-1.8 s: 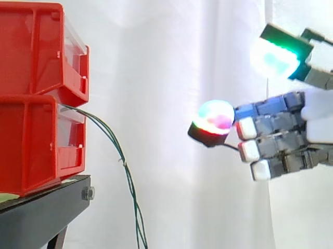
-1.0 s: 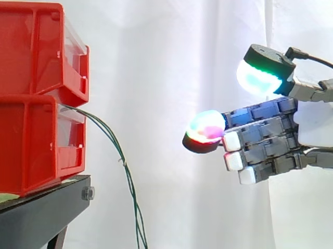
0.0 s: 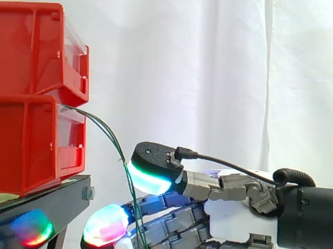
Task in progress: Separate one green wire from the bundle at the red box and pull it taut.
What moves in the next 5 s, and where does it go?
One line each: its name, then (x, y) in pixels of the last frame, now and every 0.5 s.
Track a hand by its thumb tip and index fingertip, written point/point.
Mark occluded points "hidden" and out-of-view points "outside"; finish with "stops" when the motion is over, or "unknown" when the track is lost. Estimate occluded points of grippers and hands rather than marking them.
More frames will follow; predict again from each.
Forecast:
green wire: (124, 161) (124, 161) (129, 161) (133, 160) (149, 155) (152, 157) (154, 156) (176, 144) (200, 129) (210, 121) (215, 117)
green wire: (124, 159) (124, 159) (129, 159) (133, 159) (148, 154) (151, 156) (153, 155) (176, 143) (199, 128) (208, 119) (212, 115)
green wire with a small tie: (123, 161) (124, 161) (128, 161) (132, 161) (147, 155) (150, 157) (152, 157) (175, 144) (198, 128) (206, 120) (210, 116)
five-fingered robot hand: (139, 185)/(102, 217) (138, 176)/(97, 214) (142, 150)/(98, 195) (144, 150)/(112, 189) (155, 131)/(131, 161) (163, 147)/(143, 172) (159, 147)/(141, 173) (158, 123)/(146, 141) (176, 108)/(165, 118) (186, 99)/(173, 110) (188, 93)/(175, 107)

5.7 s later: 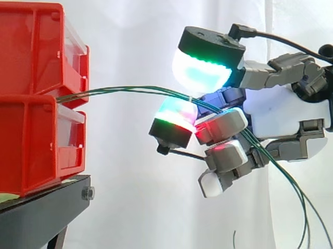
green wire: (223, 112) (226, 111) (229, 110) (225, 103) (203, 129) (202, 121) (210, 111) (219, 100) (227, 93) (225, 89) (225, 84)
green wire: (218, 109) (218, 107) (219, 105) (212, 96) (195, 121) (192, 114) (199, 103) (208, 93) (215, 85) (215, 82) (214, 78)
green wire with a small tie: (216, 111) (216, 108) (217, 105) (211, 96) (193, 121) (190, 114) (199, 104) (210, 95) (216, 88) (215, 85) (214, 80)
five-fingered robot hand: (190, 85)/(178, 103) (188, 85)/(179, 103) (186, 84)/(180, 103) (178, 66)/(172, 90) (167, 95)/(162, 121) (162, 95)/(157, 109) (170, 85)/(164, 98) (181, 73)/(172, 87) (181, 59)/(178, 79) (181, 64)/(181, 77) (183, 61)/(181, 72)

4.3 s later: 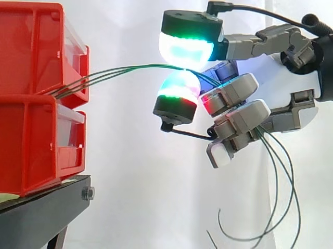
green wire: (226, 90) (224, 88) (226, 79) (226, 73) (228, 74) (226, 73) (225, 72) (222, 74) (221, 73) (219, 71) (219, 69)
green wire: (216, 84) (213, 80) (216, 73) (219, 68) (226, 71) (222, 70) (222, 69) (218, 71) (220, 73) (216, 73) (214, 73)
green wire with a small tie: (215, 86) (213, 83) (216, 75) (216, 67) (215, 68) (217, 69) (218, 69) (214, 72) (216, 72) (212, 69) (211, 68)
five-fingered robot hand: (180, 63)/(181, 77) (184, 65)/(181, 76) (181, 54)/(182, 67) (183, 51)/(183, 64) (190, 55)/(184, 62) (182, 49)/(183, 61) (181, 49)/(183, 61) (190, 56)/(182, 62) (180, 45)/(181, 60) (182, 49)/(181, 62) (184, 51)/(181, 62)

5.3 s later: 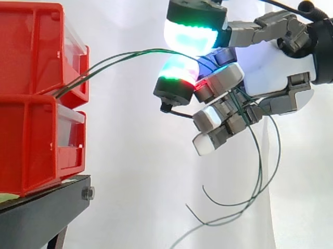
green wire: (221, 70) (222, 72) (220, 72) (221, 73) (221, 73) (218, 74) (220, 75) (227, 72) (241, 49) (243, 78) (237, 79)
green wire: (215, 73) (223, 74) (220, 73) (220, 75) (219, 76) (216, 75) (217, 75) (225, 72) (238, 51) (222, 75) (216, 77)
green wire with a small tie: (213, 70) (213, 72) (213, 71) (212, 71) (212, 71) (212, 73) (212, 75) (214, 72) (197, 70) (134, 151) (131, 152)
five-fingered robot hand: (184, 50)/(181, 61) (187, 44)/(179, 60) (179, 48)/(179, 60) (184, 50)/(179, 60) (186, 50)/(178, 60) (183, 44)/(179, 60) (181, 51)/(180, 62) (187, 48)/(186, 58) (207, 25)/(202, 35) (210, 57)/(205, 67) (205, 59)/(200, 68)

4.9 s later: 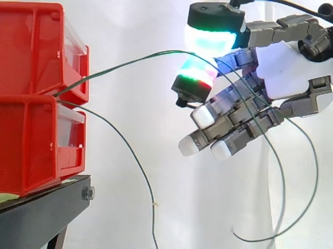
green wire: (238, 75) (233, 91) (232, 96) (234, 91) stops
green wire: (218, 70) (206, 96) (193, 107) (174, 113) (168, 114) stops
green wire with a small tie: (133, 152) (127, 153) (126, 154) (123, 155) stops
five-fingered robot hand: (205, 53)/(199, 62) (204, 76)/(202, 85) (203, 80)/(201, 89) (203, 72)/(200, 81) stops

